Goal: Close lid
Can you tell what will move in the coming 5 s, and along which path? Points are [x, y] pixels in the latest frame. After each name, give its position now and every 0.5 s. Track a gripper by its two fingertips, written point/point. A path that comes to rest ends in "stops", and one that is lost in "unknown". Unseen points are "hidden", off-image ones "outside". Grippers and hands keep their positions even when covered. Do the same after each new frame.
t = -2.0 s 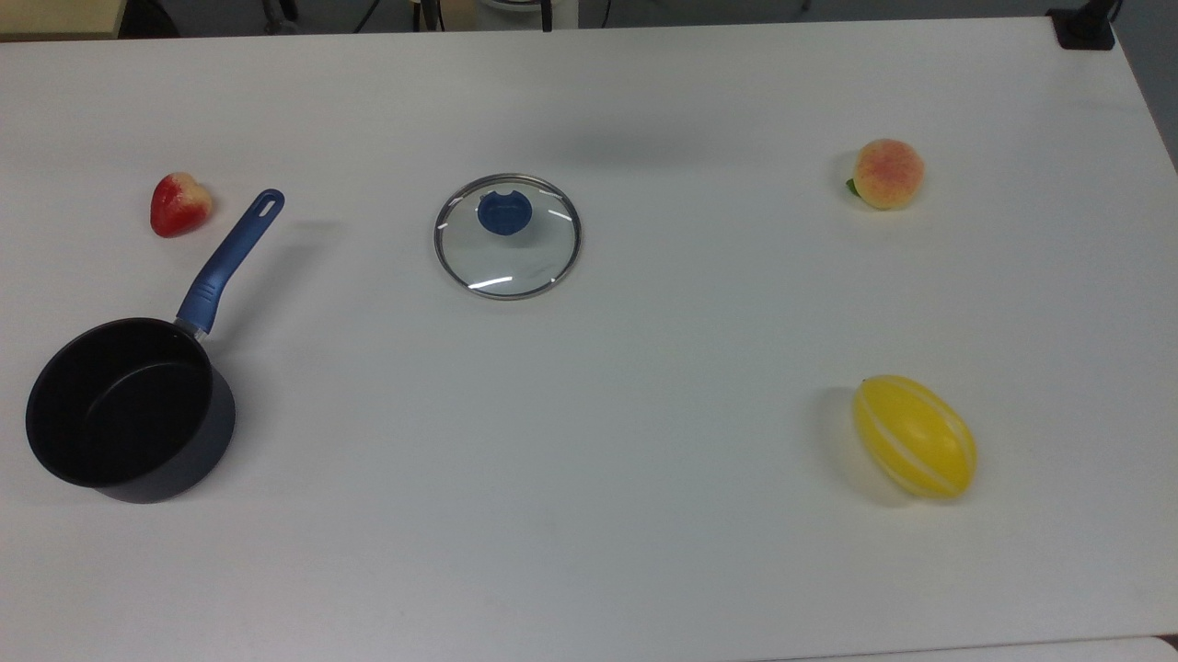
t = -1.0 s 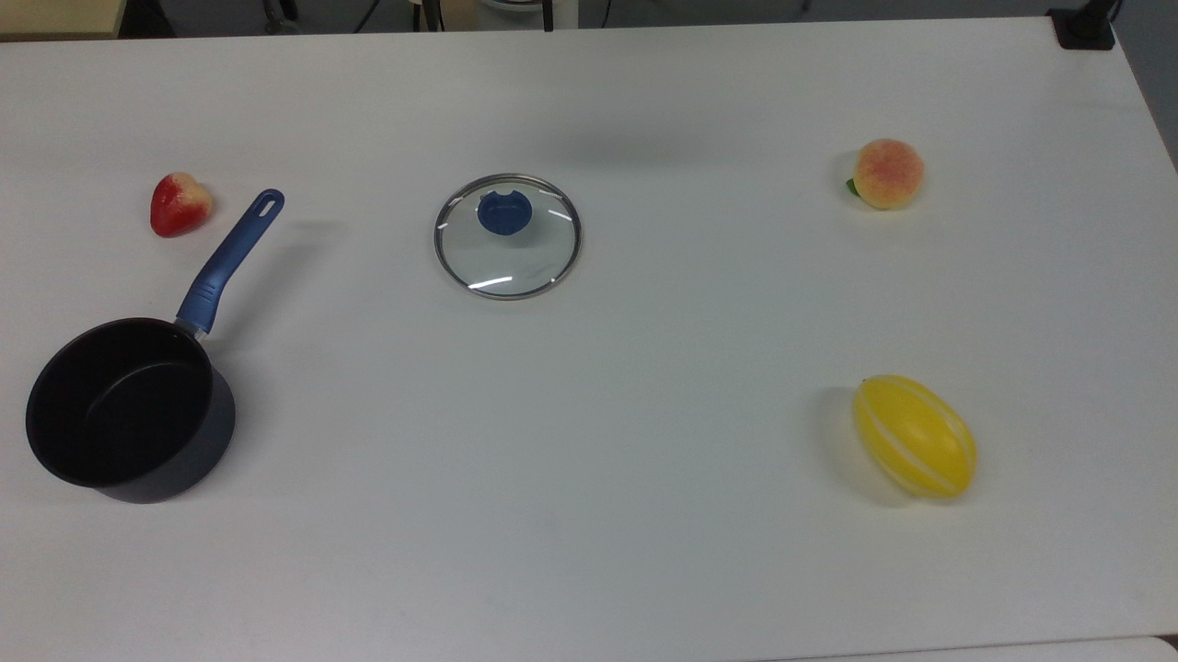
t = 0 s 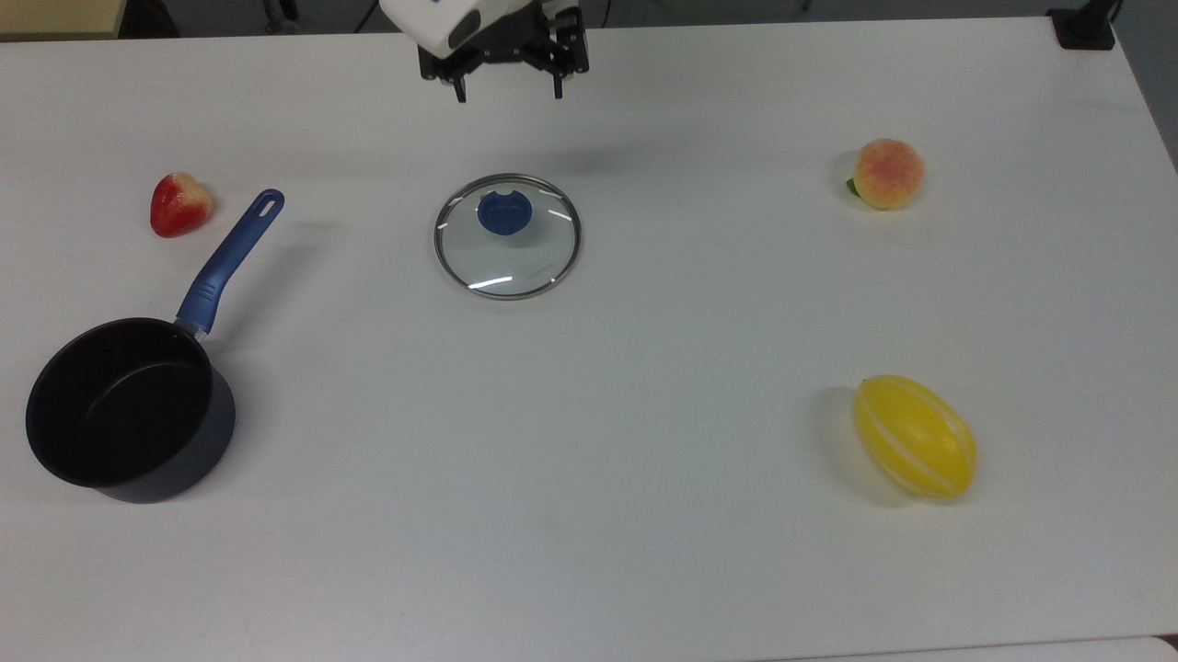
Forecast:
glass lid with blue knob: [508, 235] [508, 235] [508, 235] [509, 235] [511, 235] [511, 233] [506, 219] [494, 190] [448, 165] [330, 187] [216, 244]
black two-finger gripper: [462, 99]/[558, 96] [467, 160]/[558, 156] [469, 193]/[556, 190] [472, 216]/[550, 213] [477, 226]/[542, 224] [479, 229]/[539, 227] [472, 213]/[536, 210] [456, 178]/[526, 179] [402, 147]/[478, 155] [274, 159]/[353, 178] [159, 209]/[233, 236]

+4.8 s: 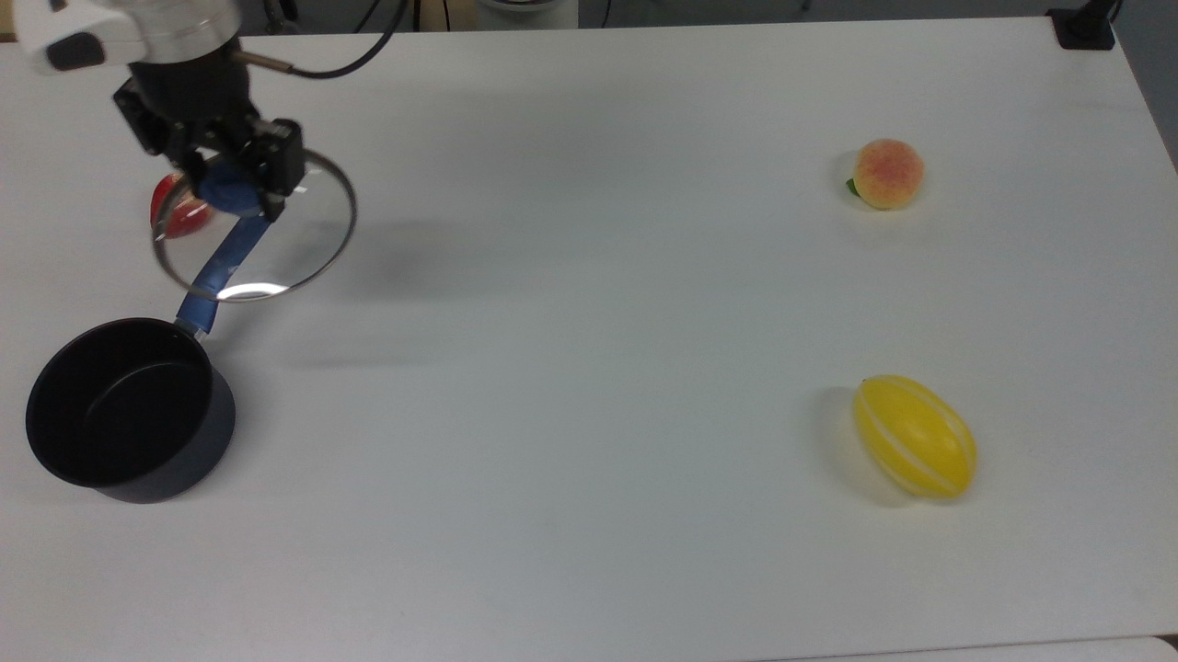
glass lid with blue knob: [254, 224] [152, 278] [95, 323] [94, 357] [101, 373] [98, 376] [95, 379] [89, 385] [102, 389] [111, 390] [114, 390]
black two-finger gripper: [195, 191]/[271, 217] [97, 238]/[169, 268] [43, 280]/[112, 311] [42, 319]/[106, 348] [47, 340]/[108, 368] [43, 342]/[104, 371] [40, 344]/[100, 373] [34, 349]/[94, 378] [45, 357]/[107, 383] [53, 362]/[115, 388] [55, 362]/[117, 388]

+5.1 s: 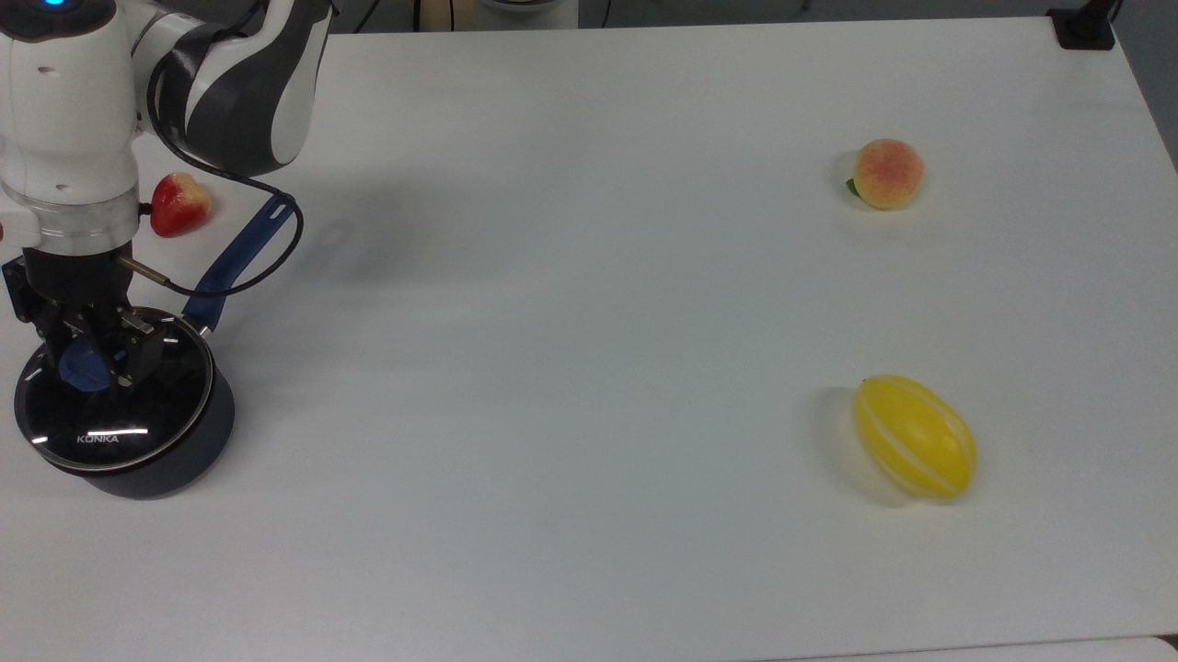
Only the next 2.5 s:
black two-finger gripper: [55, 362]/[118, 388] [48, 352]/[138, 384] [34, 318]/[129, 365] [148, 163]/[250, 201] [282, 29]/[392, 62] outside

